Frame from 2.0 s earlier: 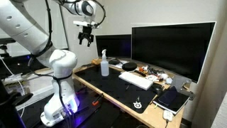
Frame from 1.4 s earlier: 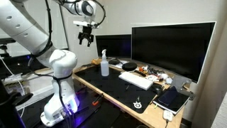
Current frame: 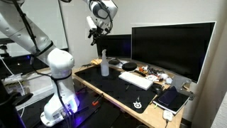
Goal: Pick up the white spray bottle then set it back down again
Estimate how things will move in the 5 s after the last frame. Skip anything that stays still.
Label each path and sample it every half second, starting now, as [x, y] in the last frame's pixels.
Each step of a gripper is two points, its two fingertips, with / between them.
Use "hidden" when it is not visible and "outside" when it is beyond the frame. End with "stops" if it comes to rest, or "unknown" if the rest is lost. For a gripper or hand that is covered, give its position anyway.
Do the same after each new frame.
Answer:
gripper: [92, 45]/[89, 38] [97, 44]/[95, 37] [101, 44]/[101, 36] [102, 45]/[102, 37] [102, 45]/[102, 38] [105, 44]/[106, 36] [109, 43]/[110, 36] [111, 41]/[113, 35] [113, 43]/[116, 38] [111, 47]/[114, 42] [109, 48]/[112, 44]

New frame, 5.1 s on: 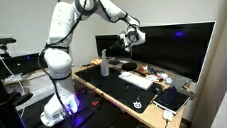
gripper: [109, 49]/[112, 45] [109, 50]/[112, 47] [108, 53]/[112, 49] [107, 55]/[110, 53] [105, 56]/[108, 53] [105, 56]/[108, 53] [105, 56]/[108, 54] [106, 56]/[108, 54] [106, 55]/[108, 53] [105, 56]/[107, 54] [104, 56]/[106, 54]

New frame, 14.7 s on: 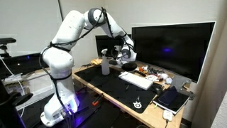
gripper: [103, 55]/[105, 55] [103, 55]/[105, 55] [103, 55]/[105, 55] [103, 56]/[106, 55] [103, 56]/[107, 56] [105, 57]/[109, 57] [106, 58]/[110, 57] [105, 59]/[110, 57] [105, 59]/[109, 56] [104, 61]/[107, 58] [103, 65]/[104, 60]

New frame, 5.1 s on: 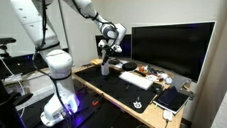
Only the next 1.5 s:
gripper: [103, 65]/[104, 61] [102, 66]/[101, 62] [101, 65]/[98, 61] [101, 65]/[98, 61]

